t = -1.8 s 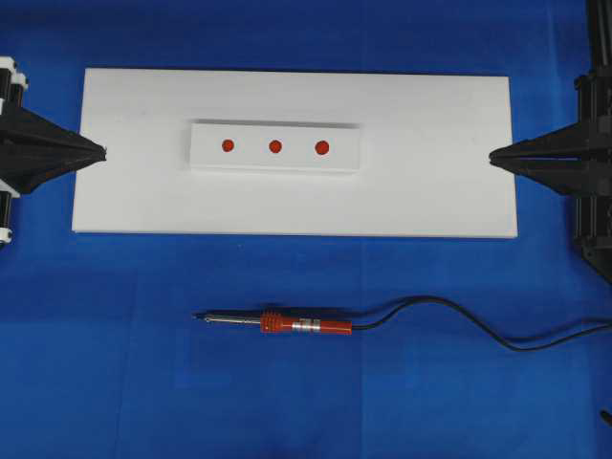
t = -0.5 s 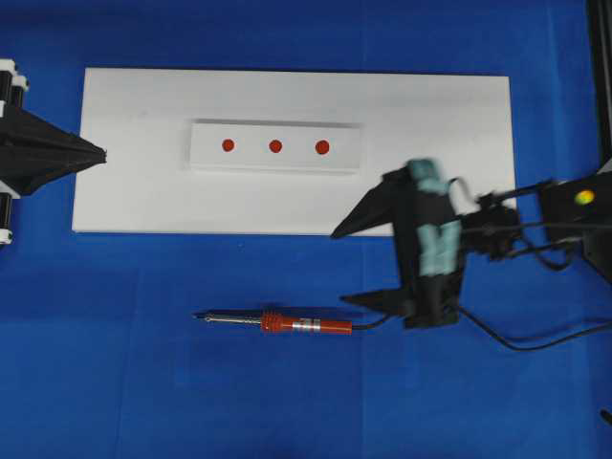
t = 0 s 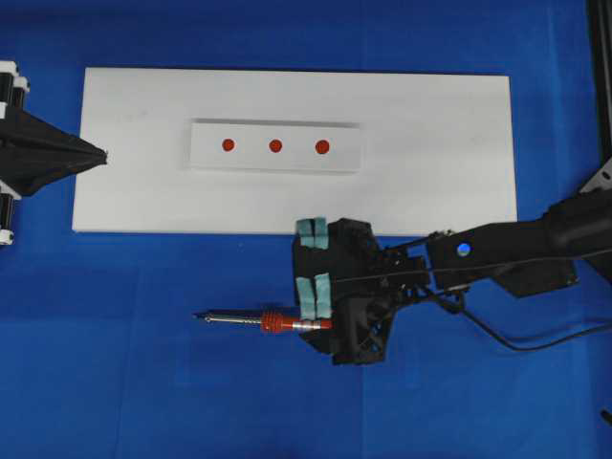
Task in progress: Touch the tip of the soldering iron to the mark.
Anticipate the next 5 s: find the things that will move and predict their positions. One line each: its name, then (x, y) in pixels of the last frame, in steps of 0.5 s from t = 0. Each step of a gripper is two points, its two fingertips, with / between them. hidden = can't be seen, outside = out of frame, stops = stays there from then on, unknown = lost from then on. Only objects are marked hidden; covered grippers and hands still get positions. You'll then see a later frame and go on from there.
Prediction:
red-handled soldering iron: (274, 322) (274, 322) (274, 322) (276, 324) (282, 325) (287, 316) (291, 287) (294, 199) (299, 131) (303, 110) (319, 119)
robot's right gripper: (298, 343)/(301, 281) (281, 362)/(287, 303) (281, 363)/(285, 316) (299, 338)/(299, 330) (296, 339)/(296, 331) (312, 319)/(312, 310) (317, 308)/(317, 298) (319, 204)/(319, 195) (324, 117)/(325, 108) (323, 114)/(324, 105) (350, 125)/(351, 116)

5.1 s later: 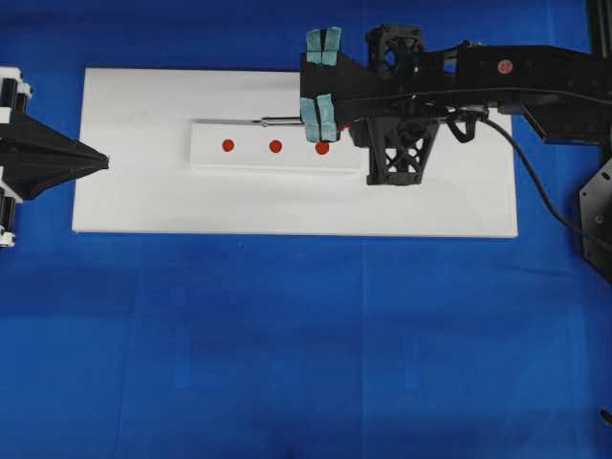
red-handled soldering iron: (324, 121) (327, 124) (316, 130) (298, 144) (292, 145) (289, 145) (289, 143) (289, 143) (292, 138) (301, 124) (309, 113)
robot's right gripper: (359, 127)/(361, 118) (363, 129)/(364, 120) (350, 134)/(351, 126) (330, 148)/(331, 140) (321, 149)/(322, 141) (322, 149)/(323, 141) (322, 149)/(323, 141) (323, 148)/(323, 140) (322, 149)/(323, 141) (333, 128)/(334, 119) (337, 119)/(339, 110)

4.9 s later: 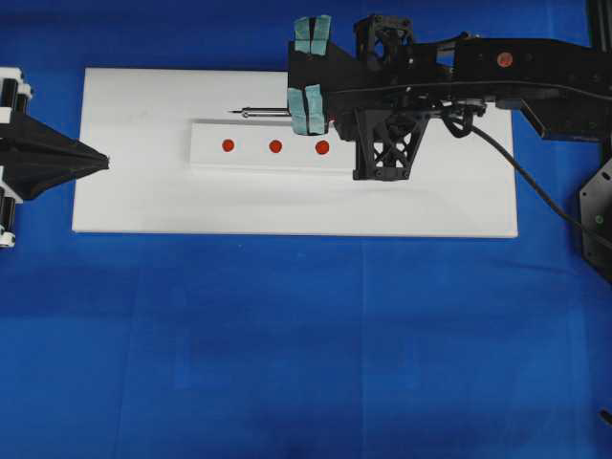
red-handled soldering iron: (308, 113) (312, 113) (368, 119) (372, 122) (358, 134) (339, 145) (337, 144) (337, 144) (338, 141) (341, 134) (352, 115)
robot's right gripper: (338, 119)/(339, 110) (342, 120)/(343, 111) (390, 128)/(391, 119) (395, 128)/(396, 119) (384, 143)/(385, 134) (370, 154)/(371, 145) (371, 151)/(372, 143) (370, 151)/(371, 143) (370, 153)/(371, 145) (370, 153)/(371, 145) (378, 123)/(379, 114)

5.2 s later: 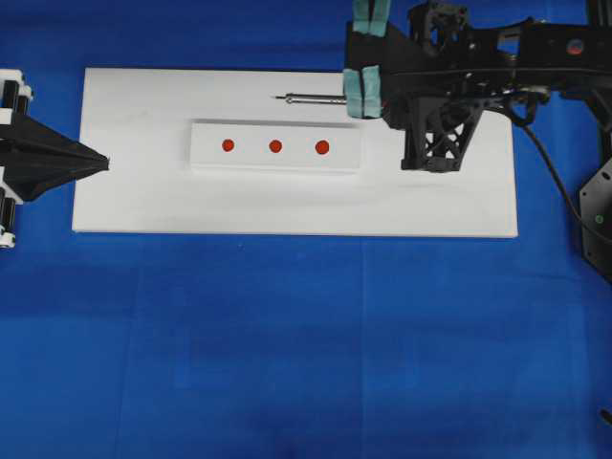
red-handled soldering iron: (361, 100) (367, 103) (419, 117) (416, 125) (394, 142) (388, 148) (385, 150) (384, 149) (384, 149) (388, 146) (397, 137)
robot's right gripper: (386, 110)/(388, 101) (391, 112)/(393, 103) (441, 125)/(442, 116) (442, 130)/(444, 121) (421, 150)/(422, 141) (414, 156)/(415, 148) (416, 157)/(417, 150) (416, 158)/(417, 150) (417, 158)/(418, 150) (419, 152)/(420, 144) (427, 120)/(429, 111)

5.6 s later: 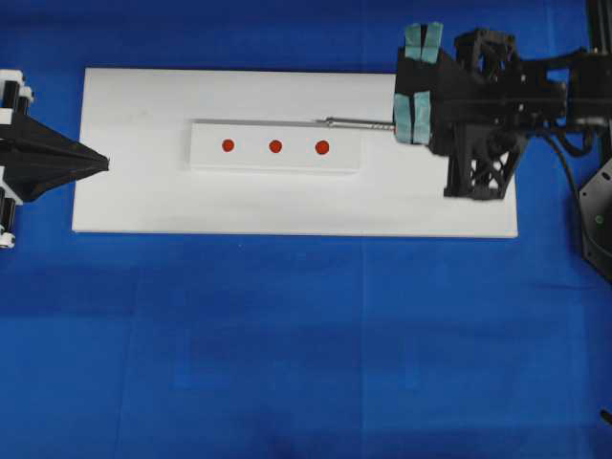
red-handled soldering iron: (407, 127) (405, 217) (409, 289) (379, 304) (317, 309) (265, 314) (260, 319) (260, 326) (262, 328) (261, 329) (262, 333)
robot's right gripper: (427, 136)/(429, 127) (425, 226)/(427, 216) (433, 303)/(434, 293) (399, 315)/(400, 305) (320, 319)/(321, 309) (288, 318)/(289, 309) (278, 332)/(279, 322) (276, 337)/(276, 329) (274, 337)/(275, 329) (273, 343)/(276, 319) (272, 360)/(280, 301)

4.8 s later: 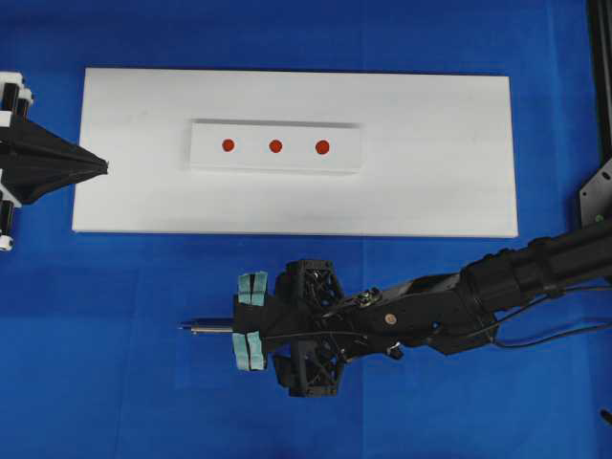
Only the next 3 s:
robot's right gripper: (271, 362)/(279, 301) (281, 341)/(292, 278) (299, 331)/(310, 262) (285, 226)/(300, 161) (290, 189)/(308, 124) (382, 174)/(401, 103) (497, 164)/(513, 92)

